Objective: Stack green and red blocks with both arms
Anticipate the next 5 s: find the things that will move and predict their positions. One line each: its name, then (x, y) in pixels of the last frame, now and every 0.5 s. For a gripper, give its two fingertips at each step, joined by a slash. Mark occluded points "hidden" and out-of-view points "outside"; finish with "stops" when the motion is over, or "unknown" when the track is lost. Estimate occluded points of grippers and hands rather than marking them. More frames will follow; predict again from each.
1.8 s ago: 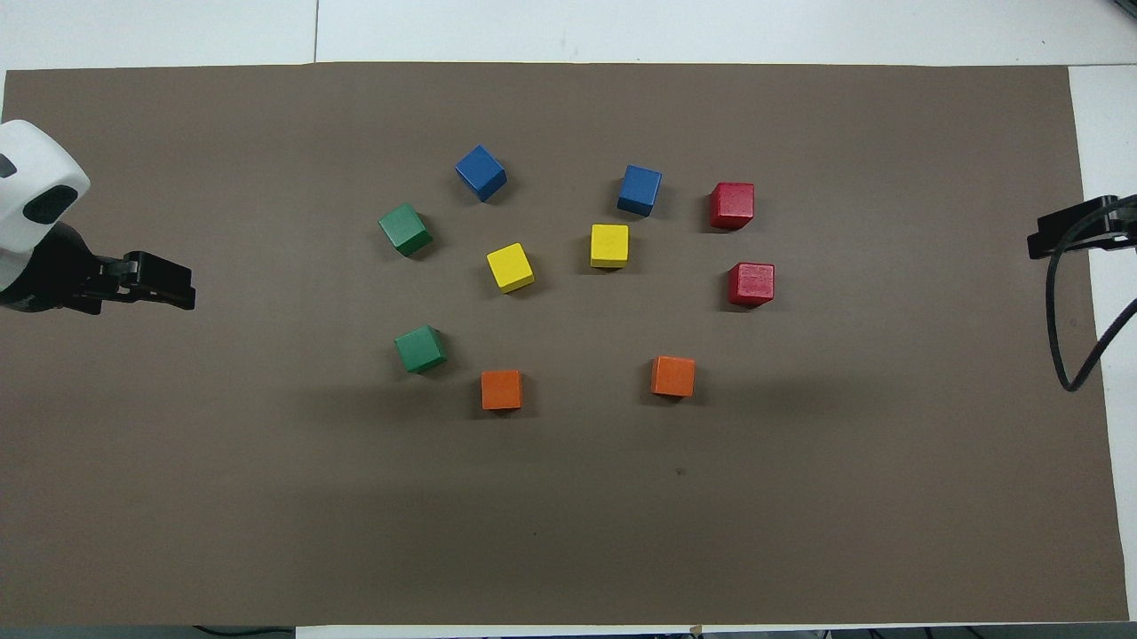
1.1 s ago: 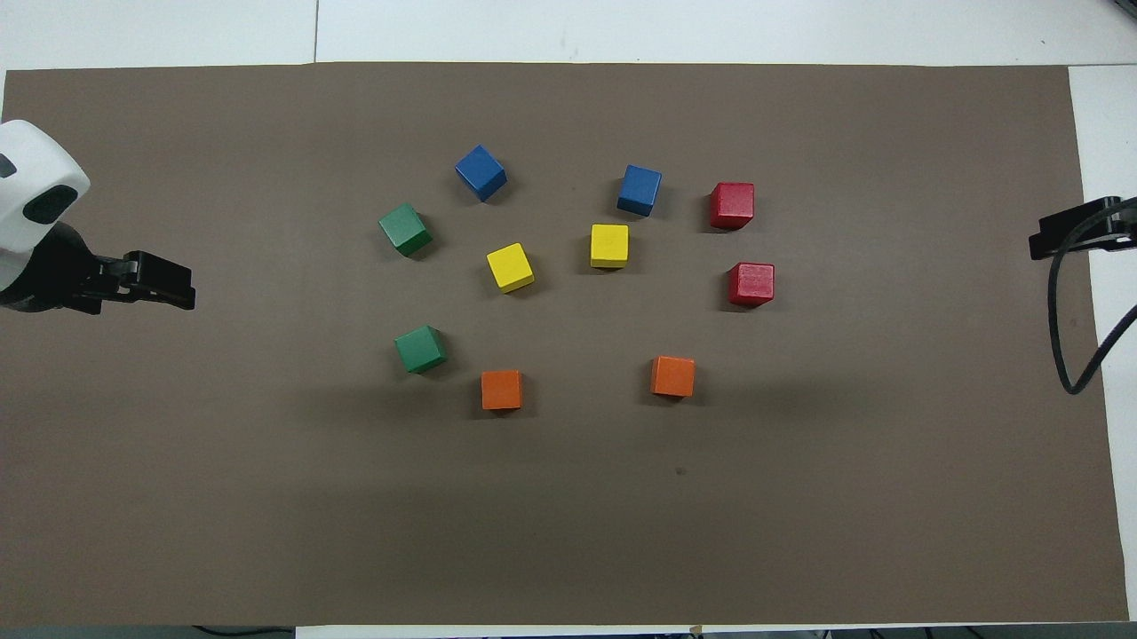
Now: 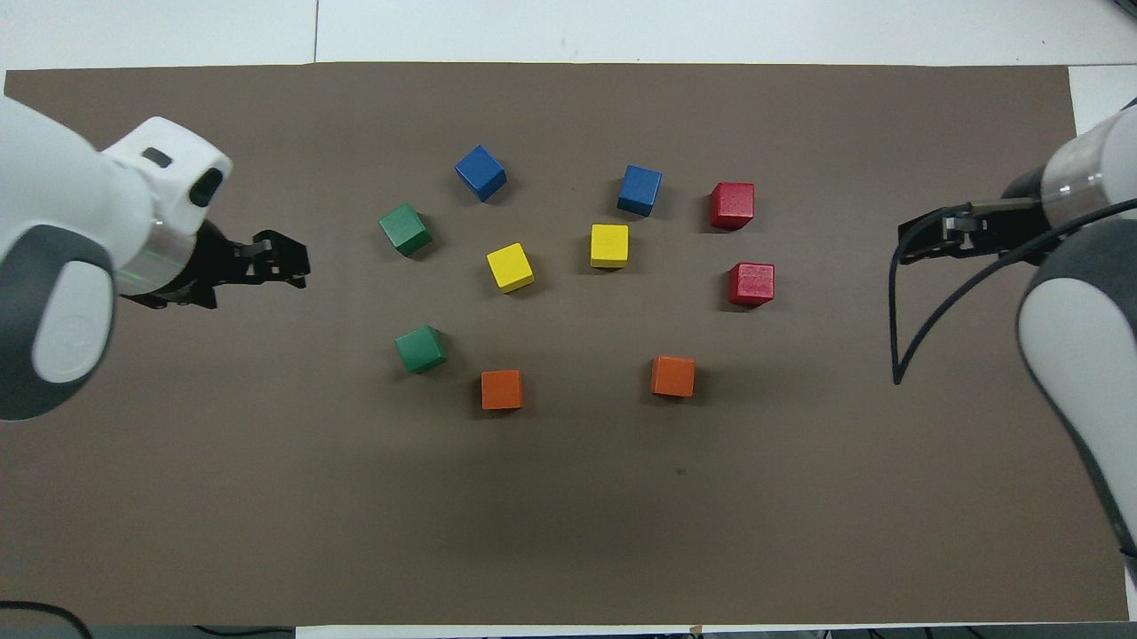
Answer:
green block: (419, 350) (419, 350) (419, 350) (419, 350) (418, 351) (373, 345) (245, 318) (225, 294) stops
red block: (751, 284) (751, 284) (751, 284) (751, 284) (751, 284) (751, 284) (751, 284) (755, 286) (778, 290) (817, 283) (848, 277)
robot's left gripper: (291, 277)/(208, 296) (420, 273)/(356, 301) (432, 304)/(373, 332) (447, 319)/(391, 349) (448, 324)/(393, 353) (398, 336)/(361, 348) (244, 315)/(205, 317) (248, 281)/(211, 283) (246, 280)/(207, 283) (245, 243)/(181, 256) (339, 183)/(280, 213)
robot's right gripper: (1000, 253)/(908, 253) (862, 268)/(786, 256) (815, 287)/(748, 274) (799, 292)/(735, 280) (789, 288)/(727, 277) (789, 288)/(728, 277) (788, 285)/(727, 275) (773, 287)/(737, 281) (795, 287)/(758, 284) (870, 276)/(832, 274) (862, 279)/(826, 277)

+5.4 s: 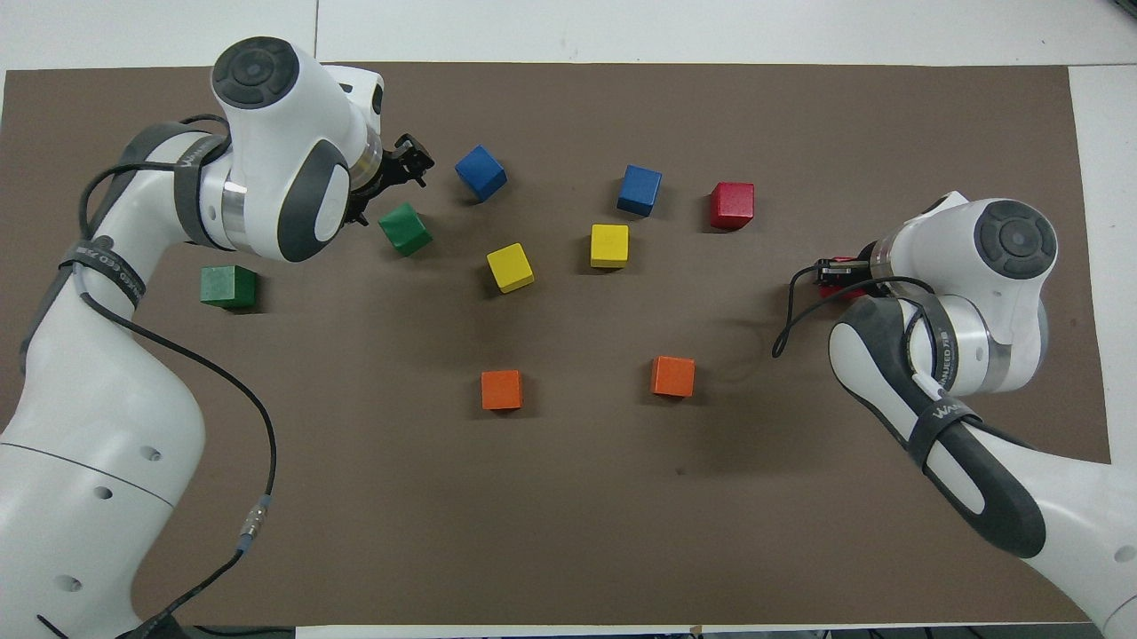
green block: (405, 229) (405, 229) (405, 229) (374, 239) (244, 238) (194, 267) (199, 276) stops
red block: (732, 204) (732, 204) (732, 204) (732, 204) hidden hidden hidden hidden hidden (856, 231) (861, 248)
robot's left gripper: (416, 179)/(364, 216) (413, 189)/(360, 222) (421, 204)/(371, 235) (407, 222)/(377, 240) (262, 226)/(222, 235) (218, 257)/(179, 260) (221, 267)/(183, 267) (227, 270)/(190, 270) (230, 270)/(186, 270) (231, 264)/(165, 264) (185, 253)/(109, 255)
robot's right gripper: (859, 278)/(823, 276) (862, 280)/(820, 276) (855, 246)/(786, 235) (809, 218)/(743, 208) (778, 211)/(715, 203) (767, 197)/(705, 192) (760, 191)/(699, 187) (751, 196)/(712, 194) (756, 204)/(721, 202) (850, 199)/(810, 202) (872, 236)/(833, 239)

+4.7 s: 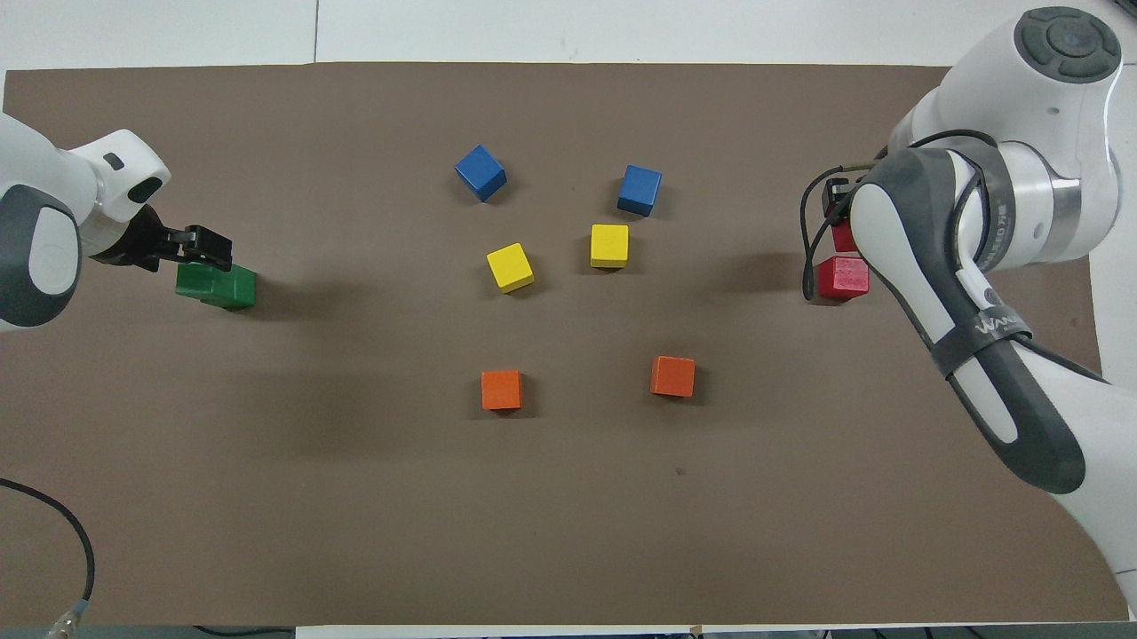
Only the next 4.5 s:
red block: (856, 231) (863, 258) (862, 266) stops
robot's left gripper: (221, 261)/(152, 262) (155, 260)/(74, 263) (126, 287)/(34, 293) (148, 288)/(57, 296) (142, 289)/(52, 299) (145, 287)/(53, 295) (162, 285)/(70, 291) (164, 271)/(73, 277) stops
robot's right gripper: (876, 215)/(836, 218) (871, 245)/(832, 248) (872, 245)/(834, 245) (873, 252)/(835, 250) (888, 265)/(824, 259) (910, 245)/(840, 237) (973, 219)/(891, 210) (1077, 269)/(986, 272) (1085, 304)/(994, 308) (1106, 294)/(1011, 299)

